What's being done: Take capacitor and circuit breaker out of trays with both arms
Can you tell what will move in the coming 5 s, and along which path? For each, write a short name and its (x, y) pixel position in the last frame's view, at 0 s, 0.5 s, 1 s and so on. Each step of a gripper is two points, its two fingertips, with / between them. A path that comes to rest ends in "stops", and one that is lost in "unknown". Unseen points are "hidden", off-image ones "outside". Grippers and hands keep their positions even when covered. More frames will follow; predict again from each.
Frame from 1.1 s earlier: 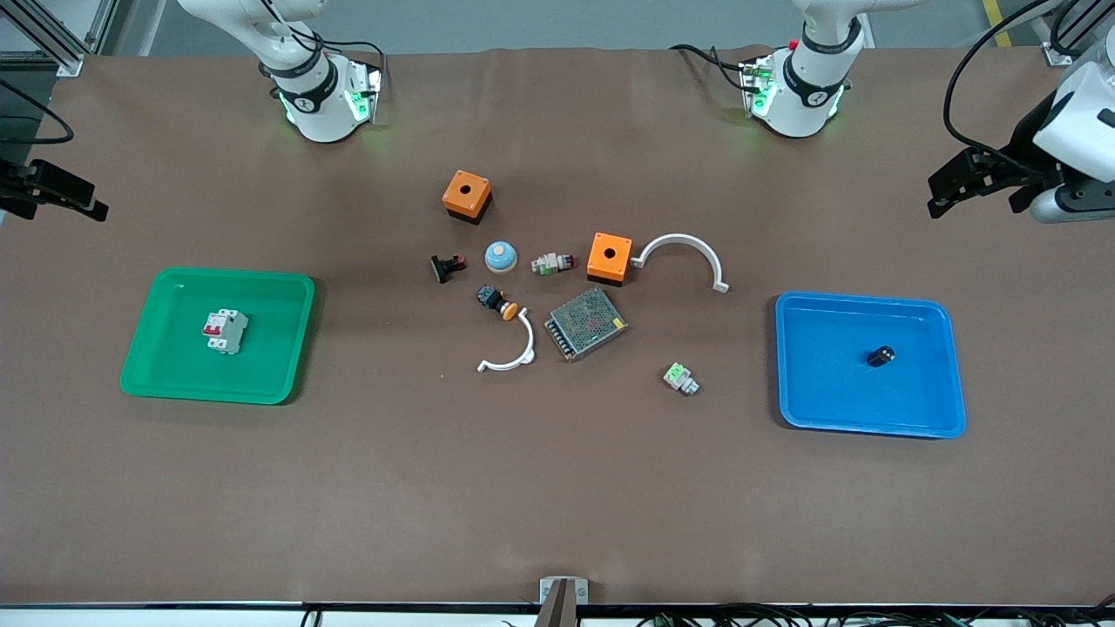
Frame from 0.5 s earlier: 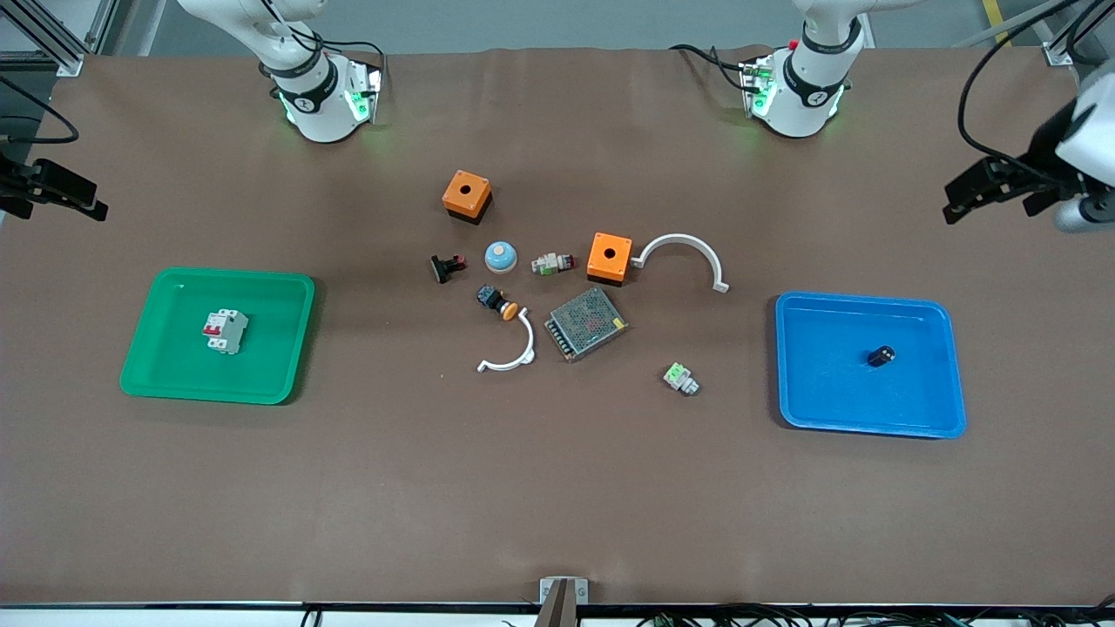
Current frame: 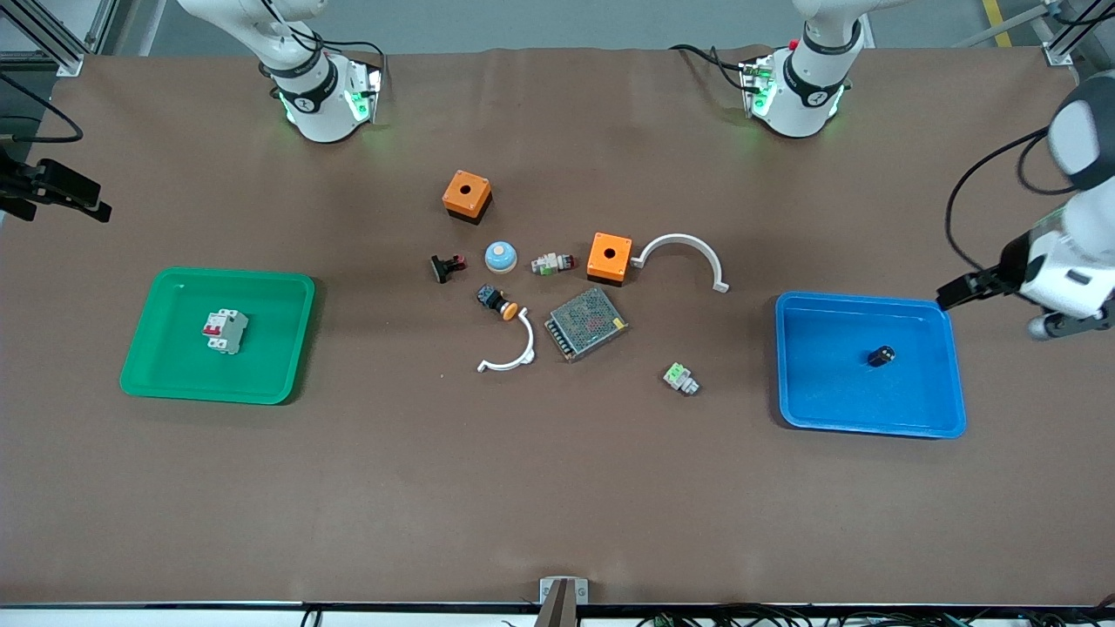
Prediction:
small black capacitor: (882, 355) (882, 355) (882, 355) (882, 355) (882, 355) (882, 355) (829, 341) (750, 322) (714, 314) stops
white and red circuit breaker: (225, 331) (225, 331) (225, 331) (225, 331) (225, 331) (225, 331) (222, 331) (241, 333) (332, 343) (422, 351) (435, 350)
robot's left gripper: (944, 303)/(1001, 289) (895, 328)/(940, 313) (869, 349)/(908, 336) (867, 357)/(901, 346) (870, 363)/(896, 356) (873, 364)/(889, 360) (828, 355)/(843, 349) (738, 329)/(753, 321) (700, 316)/(713, 307) (709, 319)/(722, 310) (722, 328)/(735, 319)
robot's right gripper: (36, 214)/(105, 215) (29, 219)/(99, 219) (47, 287)/(108, 291) (116, 329)/(165, 333) (177, 334)/(221, 338) (200, 328)/(242, 331) (218, 331)/(236, 332) (210, 331)/(229, 333) (340, 339)/(360, 342) (432, 340)/(450, 345) (449, 338)/(467, 342)

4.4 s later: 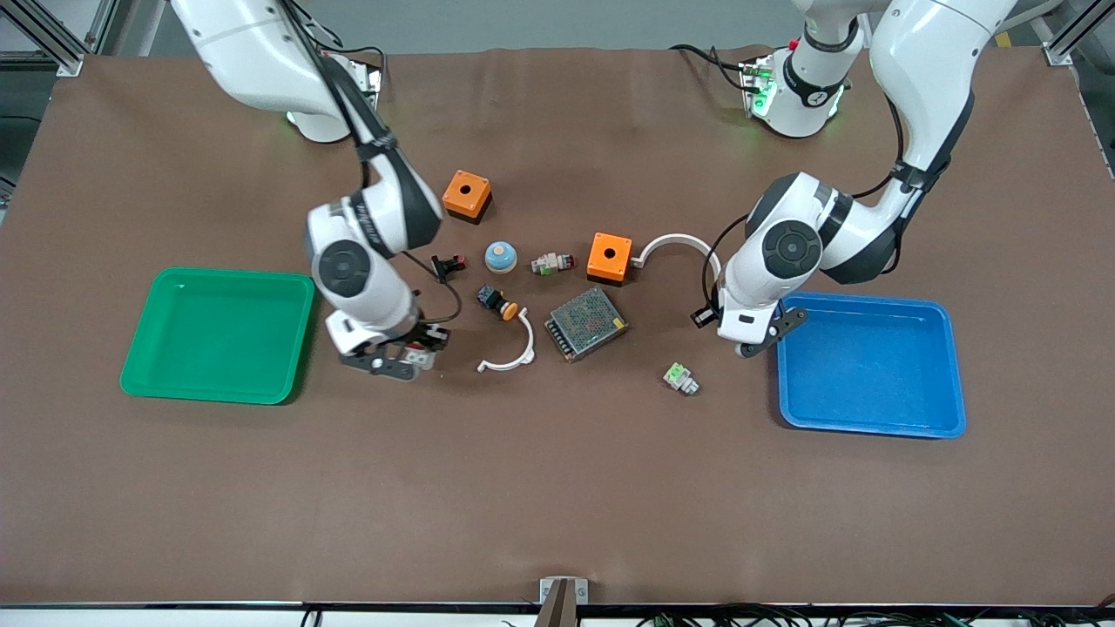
white and red circuit breaker: (418, 352) (431, 350) (444, 349) (452, 347) stops
robot's left gripper: (705, 317)/(719, 308) (722, 325)/(735, 316) (722, 331)/(735, 322) (706, 328)/(719, 319) (692, 321)/(705, 311) (695, 341)/(727, 315) (763, 355)/(814, 328) (884, 338)/(950, 317) (957, 281)/(1032, 267) (1000, 240)/(1077, 233) (984, 225)/(1057, 220)
robot's right gripper: (414, 341)/(433, 345) (448, 339)/(466, 342) (449, 337)/(468, 341) (425, 346)/(471, 356) (315, 371)/(366, 376) (186, 338)/(239, 338) (97, 320)/(155, 322) (81, 314)/(141, 316) (83, 298)/(142, 300) (69, 278)/(130, 280) (68, 264)/(131, 265)

